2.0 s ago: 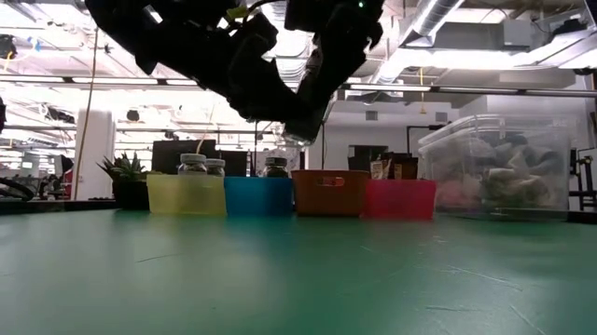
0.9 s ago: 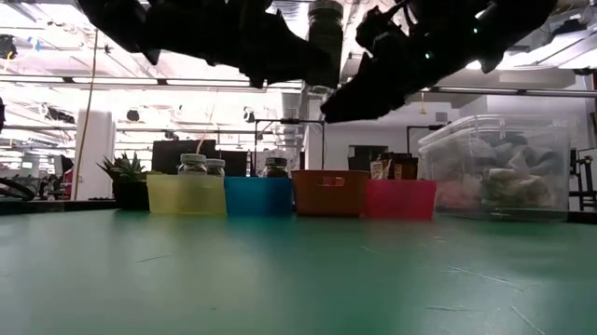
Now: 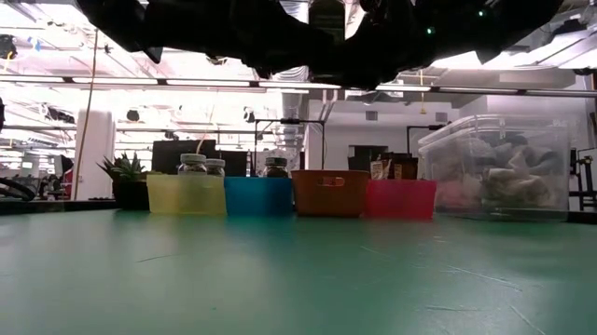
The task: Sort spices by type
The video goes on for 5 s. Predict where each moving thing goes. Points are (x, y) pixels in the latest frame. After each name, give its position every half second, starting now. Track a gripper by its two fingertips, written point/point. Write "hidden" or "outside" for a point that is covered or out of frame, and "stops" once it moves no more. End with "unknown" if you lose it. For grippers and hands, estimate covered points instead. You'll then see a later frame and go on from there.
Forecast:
glass spice jar with dark lid and green contents: (326, 42) (326, 44) (326, 47) (325, 47) (323, 50) (317, 61) (282, 108) (266, 141) (256, 168) (250, 184) (249, 184)
robot's left gripper: (326, 52)/(329, 41) (335, 43)/(343, 28) (330, 17)/(336, 0) (332, 24)/(339, 4) (334, 23)/(338, 10) (330, 34)/(335, 22) (296, 93)/(303, 90) (253, 126)/(264, 123) (252, 153)/(264, 152) (251, 143)/(269, 142) (204, 98)/(193, 80)
robot's right gripper: (309, 68)/(310, 78) (310, 74)/(311, 84) (311, 79)/(313, 88) (310, 76)/(312, 86) (309, 73)/(312, 84) (309, 76)/(314, 91) (338, 101)/(341, 118) (345, 83)/(346, 106) (346, 81)/(346, 105) (346, 82)/(346, 106) (348, 95)/(349, 116)

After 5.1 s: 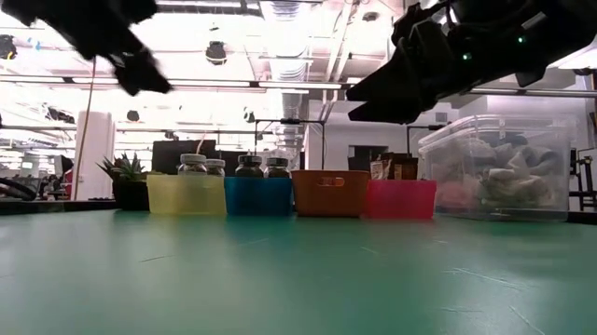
brown and red seasoning packet: hidden hidden hidden hidden hidden hidden hidden (0, 213) (44, 175) (125, 142) (171, 122)
robot's left gripper: (174, 90)/(152, 59) (55, 31)/outside outside outside outside outside outside outside (57, 151)/(57, 151) (156, 124)/(156, 124) (192, 100)/(192, 100)
robot's right gripper: (347, 95)/(348, 116) (348, 110)/(352, 128) (352, 115)/(355, 133) (349, 115)/(355, 134) (349, 109)/(353, 128) (349, 110)/(353, 128) (349, 108)/(353, 126) (349, 105)/(352, 124) (355, 80)/(349, 101) (321, 67)/(310, 68) (253, 98)/(243, 78)

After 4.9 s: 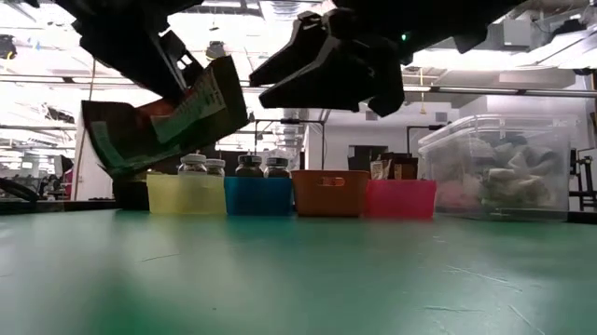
brown and red seasoning packet: (165, 122) (192, 123) (227, 128) (291, 144) (360, 133) (387, 141) (399, 159) (399, 172) (393, 176) (387, 181) (385, 181)
robot's left gripper: (184, 102)/(184, 102) (212, 92)/(212, 92) (234, 109)/(229, 103) (222, 100)/(218, 96) (210, 122)/(206, 118) (210, 122)/(207, 118) (213, 124)/(211, 120) (210, 123)/(210, 118) (209, 73)/(210, 66) (223, 75)/(223, 69) (202, 88)/(207, 82)
robot's right gripper: (264, 99)/(254, 79) (246, 101)/(241, 92) (253, 115)/(253, 115) (309, 127)/(309, 127) (373, 109)/(373, 109) (391, 124)/(391, 124) (408, 136)/(408, 136) (402, 155)/(402, 154) (373, 138)/(377, 137) (341, 95)/(344, 100) (371, 97)/(370, 108)

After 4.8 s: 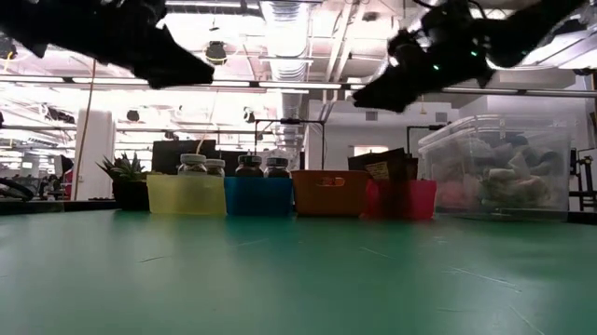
robot's left gripper: (213, 79)/(214, 72) (202, 88)/(205, 83) (199, 75)/(202, 70) (199, 77)/(198, 69) (180, 65)/(175, 55) (178, 80)/(172, 70) (170, 90)/(165, 80) (163, 103)/(156, 92) (164, 94)/(157, 82) (165, 101)/(162, 90) (164, 106)/(161, 95)
robot's right gripper: (349, 94)/(350, 101) (400, 90)/(399, 100) (426, 87)/(423, 97) (428, 85)/(424, 96) (440, 75)/(437, 85) (456, 70)/(451, 81) (462, 63)/(457, 74) (463, 55)/(457, 68) (461, 84)/(456, 94) (461, 90)/(456, 97) (460, 81)/(456, 87)

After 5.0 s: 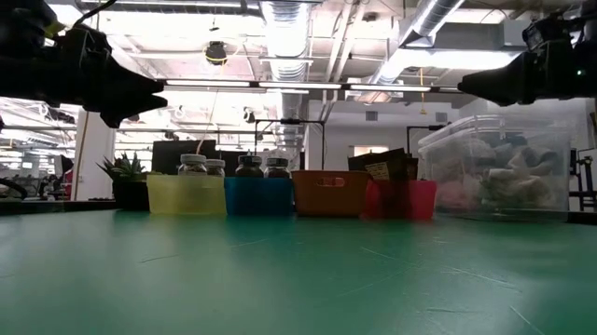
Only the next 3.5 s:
robot's right gripper: (460, 81)/(456, 87) (489, 55)/(469, 73) (526, 85)/(497, 105) (529, 88)/(500, 108) stops

